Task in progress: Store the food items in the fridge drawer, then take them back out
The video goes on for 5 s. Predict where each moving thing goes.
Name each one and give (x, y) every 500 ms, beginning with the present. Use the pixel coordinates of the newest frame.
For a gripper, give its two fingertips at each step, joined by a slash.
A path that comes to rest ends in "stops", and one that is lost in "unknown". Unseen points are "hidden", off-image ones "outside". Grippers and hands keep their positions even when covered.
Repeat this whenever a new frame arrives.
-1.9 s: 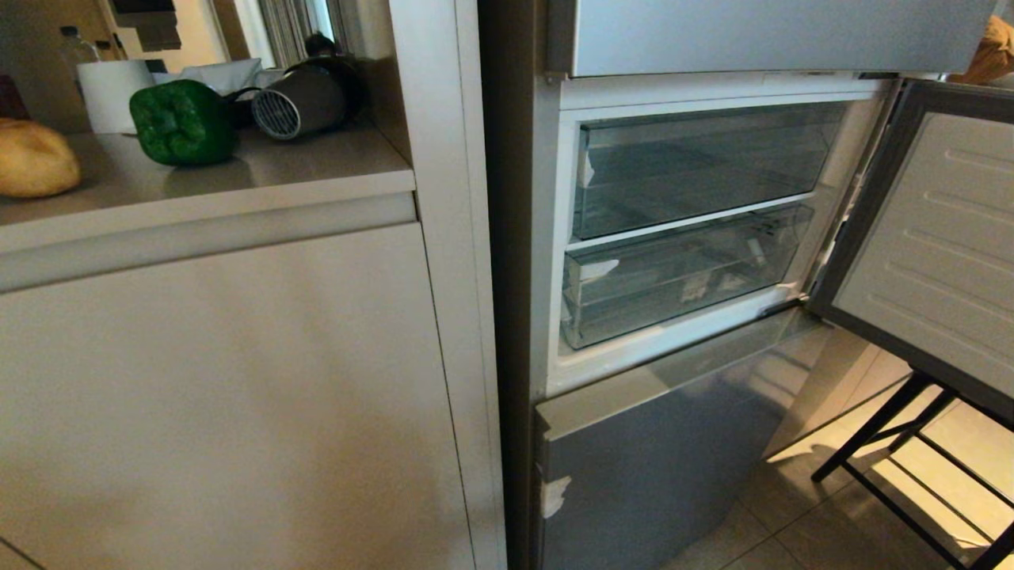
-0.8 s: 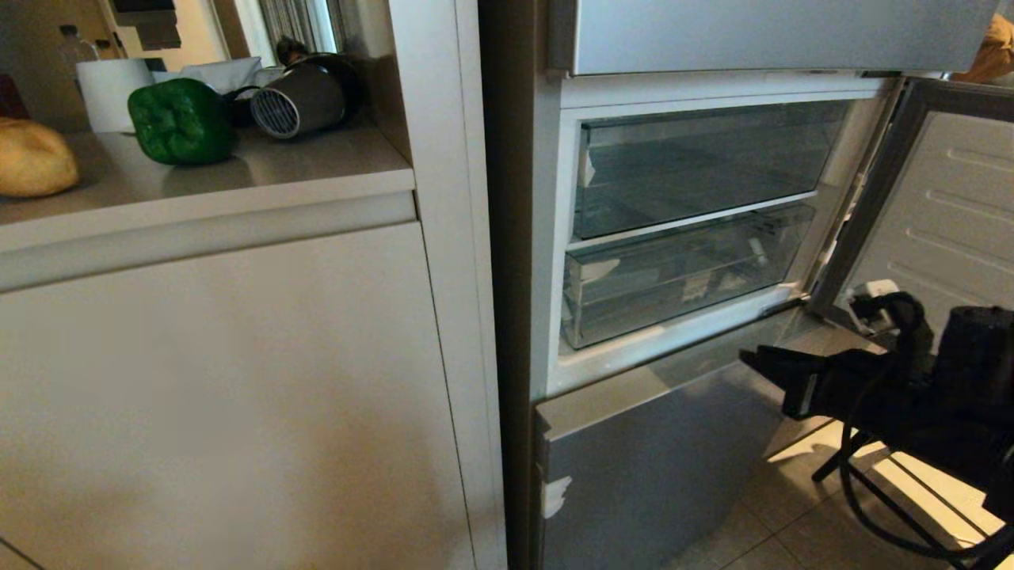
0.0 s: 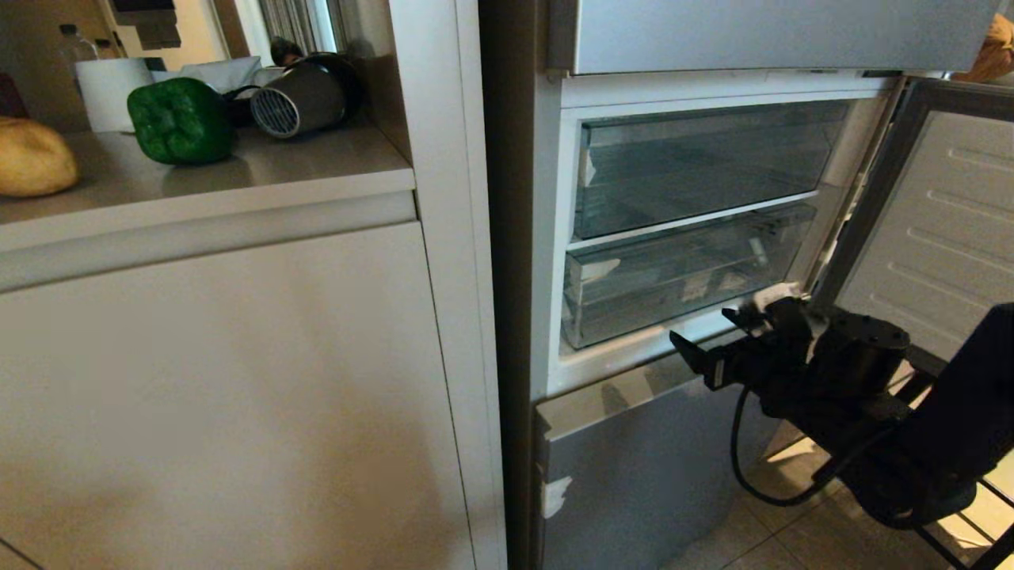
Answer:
clear plastic fridge drawer: (684, 271) (684, 271) (684, 271) (684, 271) (684, 271) (686, 271) (690, 275) (698, 283) stops
black robot gripper: (670, 332)/(722, 310) (666, 302)/(726, 280) (665, 276)/(732, 255) (674, 259)/(740, 242) (677, 252)/(742, 234) (680, 249)/(745, 231) (688, 256)/(755, 235) (712, 268)/(790, 236) (744, 273)/(834, 234) (764, 251)/(856, 218) (769, 224)/(815, 210)

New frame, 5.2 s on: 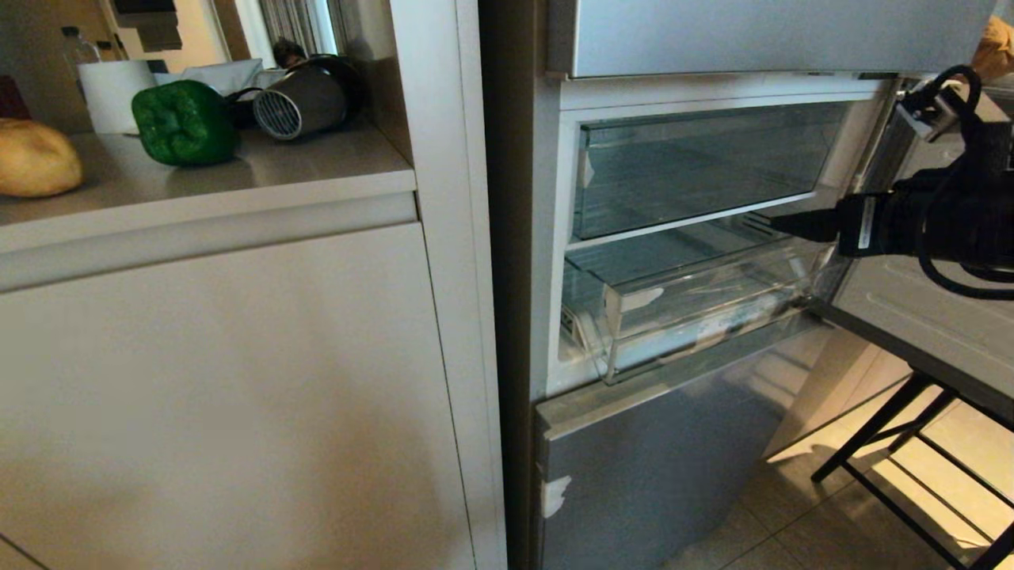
clear plastic fridge drawer: (702, 287) (702, 287) (702, 287) (702, 287) (702, 287) (711, 298) (718, 306) (719, 307) (725, 313) (732, 321) (740, 329)
black robot gripper: (770, 223)/(783, 218) (743, 219)/(752, 216) (718, 223)/(726, 220) (724, 229)/(730, 226) (724, 242)/(732, 239) (739, 263)/(747, 260) (772, 274)/(778, 271) (769, 268)/(776, 265) (780, 279)/(787, 276) (798, 299)/(806, 296) (813, 312)/(821, 309)

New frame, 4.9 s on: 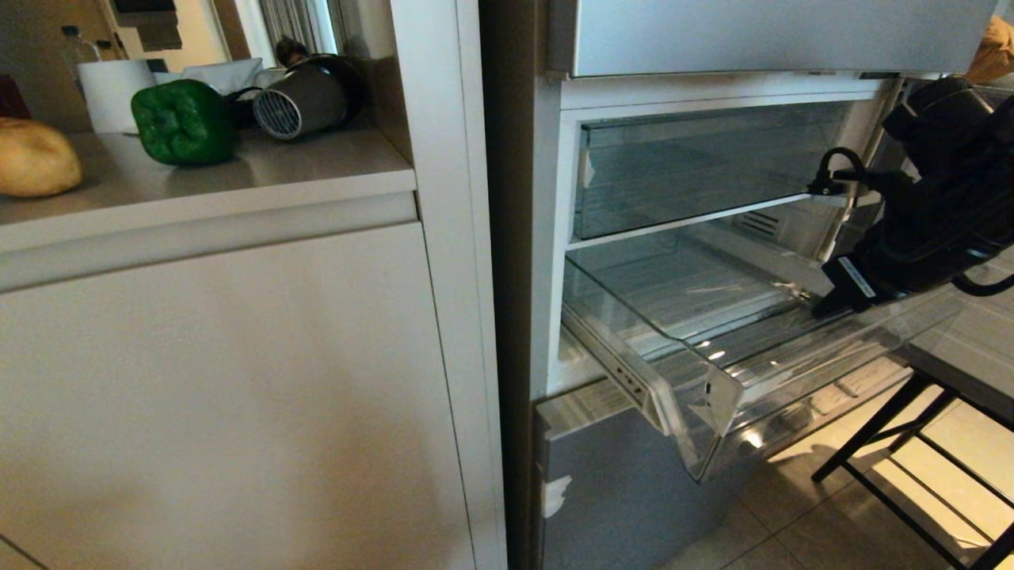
clear plastic fridge drawer: (738, 328) (744, 333) (745, 334) (761, 352) (769, 360) (774, 365) (780, 372) (785, 378) stops
black robot gripper: (811, 314)/(819, 310) (818, 308)/(826, 305) (825, 319)/(833, 316) (856, 346)/(864, 343) (872, 354)/(880, 350) (882, 356)/(890, 353) (893, 387)/(901, 382) (908, 401)/(916, 396) outside outside outside

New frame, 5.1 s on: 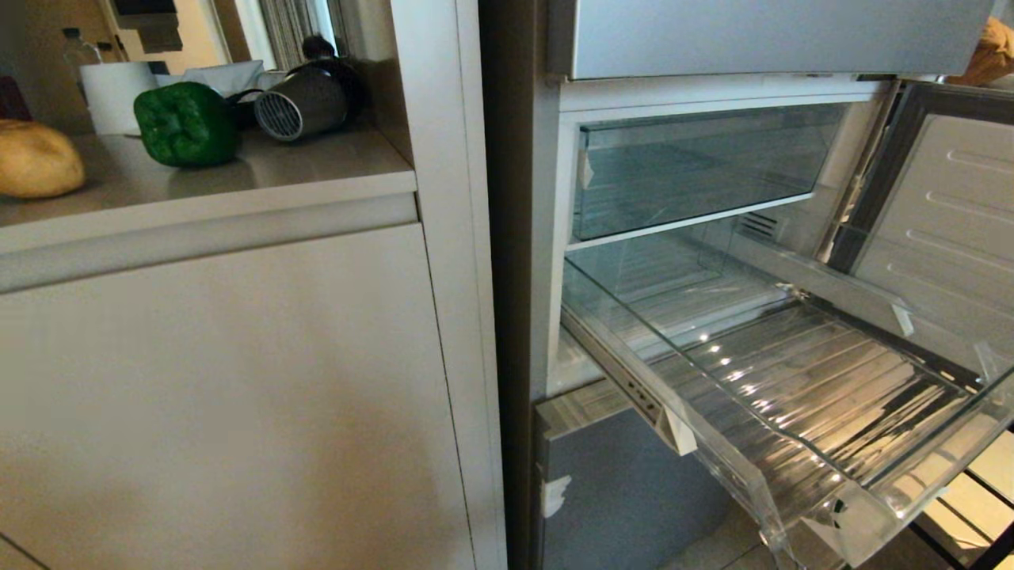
clear plastic fridge drawer: (787, 380) (787, 380) (787, 380) (787, 380) (787, 380) (787, 380) (787, 380) (784, 387) (774, 423) (763, 449) (757, 462)

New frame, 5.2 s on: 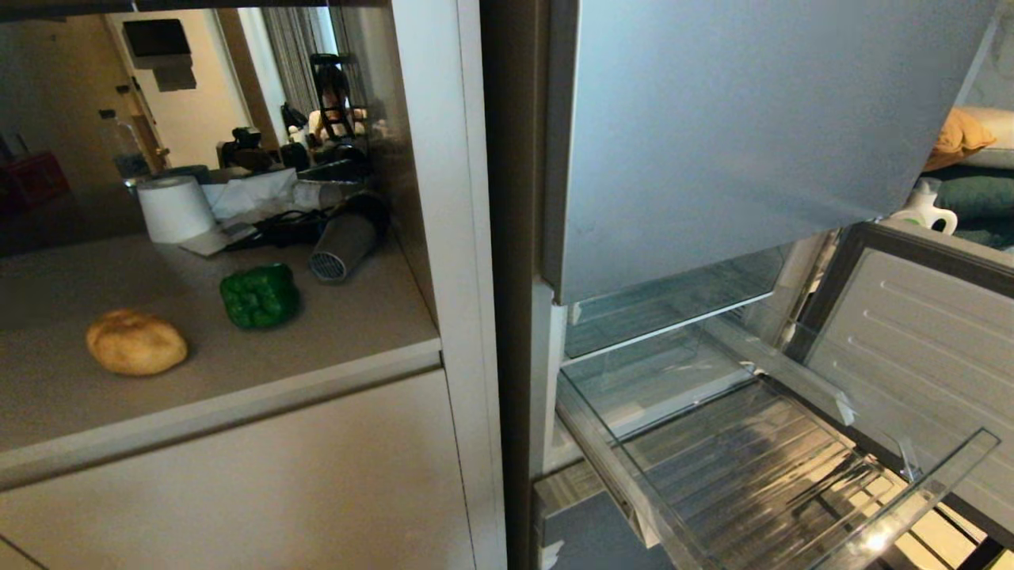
clear plastic fridge drawer: (754, 467) (753, 470) (753, 470) (753, 470) (753, 470) (753, 470) (744, 457) (734, 441) (732, 435) (734, 435) (831, 467)

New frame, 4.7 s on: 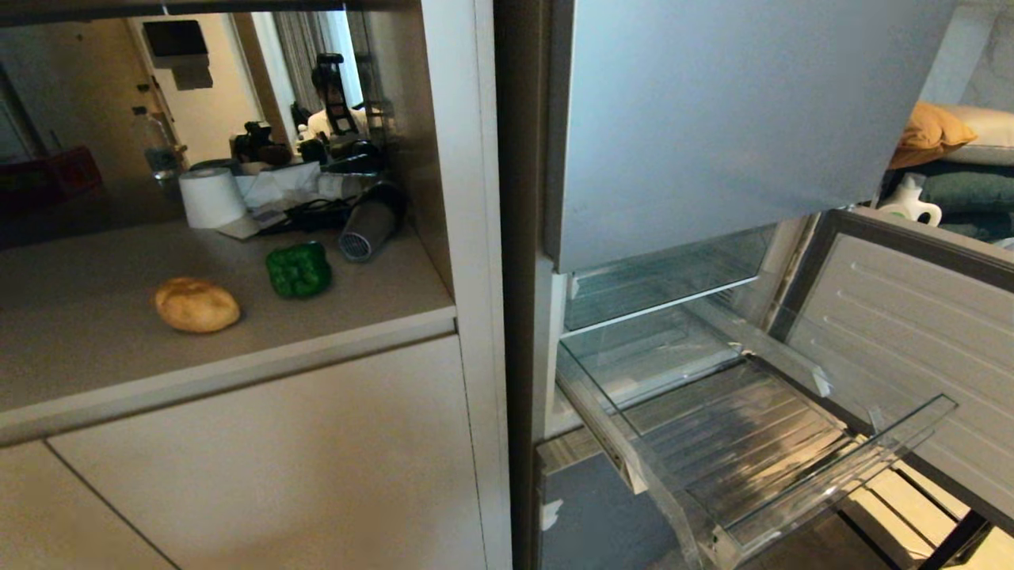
clear plastic fridge drawer: (735, 435) (879, 483) (957, 517) (970, 524) stops
black robot gripper: outside outside outside outside (1003, 397)/(1009, 391) (766, 323)/(774, 318) (564, 237)/(591, 220) (485, 210)/(540, 196) (467, 222)/(532, 212) (474, 234)/(538, 226) (477, 242)/(539, 236)

